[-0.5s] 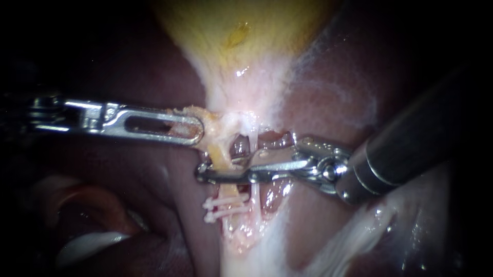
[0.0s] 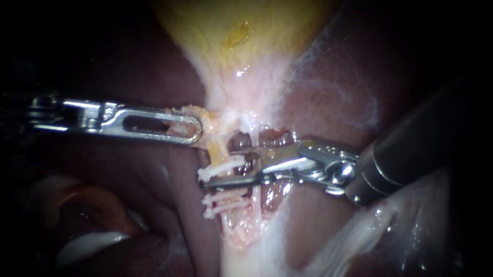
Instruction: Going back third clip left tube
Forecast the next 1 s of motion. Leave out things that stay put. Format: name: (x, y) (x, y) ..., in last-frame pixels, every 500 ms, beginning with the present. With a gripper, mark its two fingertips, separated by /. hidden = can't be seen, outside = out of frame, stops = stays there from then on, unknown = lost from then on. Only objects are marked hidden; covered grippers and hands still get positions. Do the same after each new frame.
right gripper: (203, 185)/(214, 155) (216, 192)/(230, 152) (269, 182)/(272, 137)

